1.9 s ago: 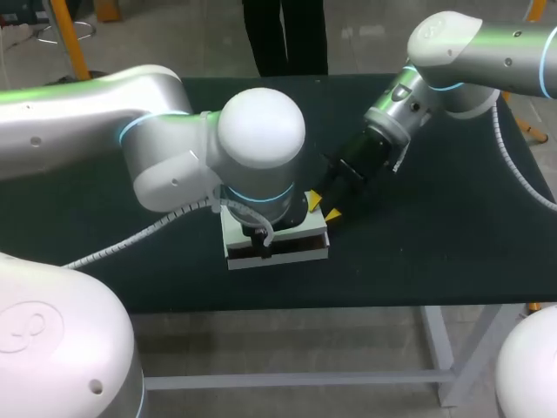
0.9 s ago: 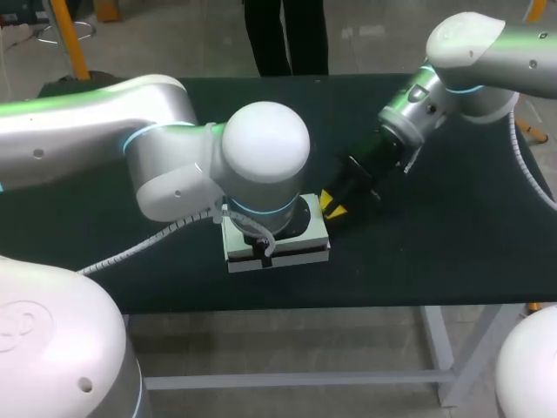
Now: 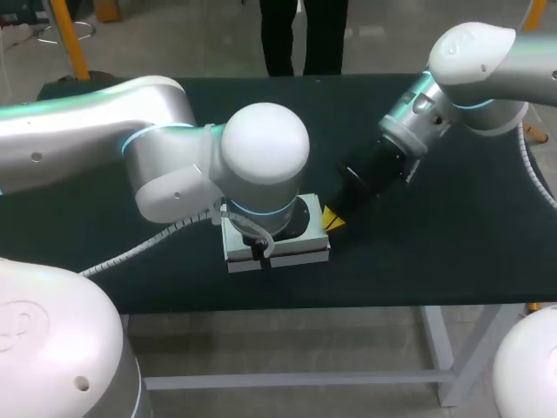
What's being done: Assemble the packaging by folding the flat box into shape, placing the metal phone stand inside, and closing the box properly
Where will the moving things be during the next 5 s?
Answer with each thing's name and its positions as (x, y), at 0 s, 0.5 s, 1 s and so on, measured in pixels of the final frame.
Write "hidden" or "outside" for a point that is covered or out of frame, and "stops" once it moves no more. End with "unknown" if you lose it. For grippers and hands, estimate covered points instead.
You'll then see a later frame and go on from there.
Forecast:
robot's left gripper: (257, 242) (258, 242) (258, 242) (257, 242) (241, 232) (231, 238) (235, 240) (236, 244) (237, 243) (238, 246) (244, 238)
robot's right gripper: (330, 225) (328, 230) (326, 233) (326, 233) (324, 233) (322, 233) (322, 235) (322, 240) (321, 236) (326, 237) (326, 229)

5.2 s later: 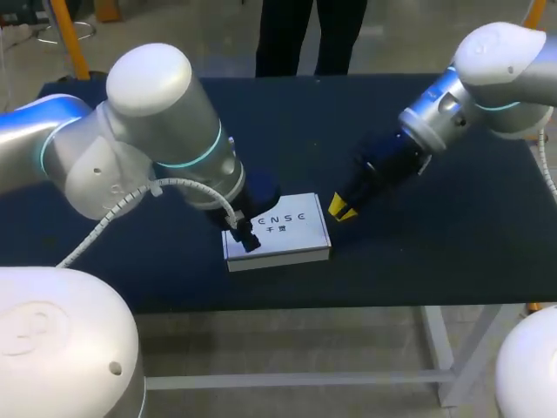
white cardboard box: (275, 234) (275, 234) (275, 234) (275, 234) (275, 234) (275, 233) (273, 227) (272, 213) (269, 195) (265, 172) (261, 148)
robot's left gripper: (249, 236) (257, 239) (265, 243) (272, 260) (279, 275) (281, 273) (278, 257) (279, 242) (278, 222) (271, 195) (267, 169)
robot's right gripper: (338, 216) (380, 187) (394, 182) (423, 173) (435, 174) (440, 177) stops

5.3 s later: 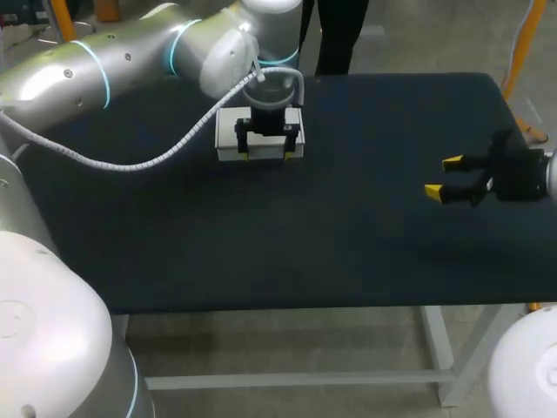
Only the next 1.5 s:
white cardboard box: (259, 134) (257, 126) (254, 119) (252, 112)
robot's left gripper: (265, 153) (258, 135) (257, 130) (252, 136)

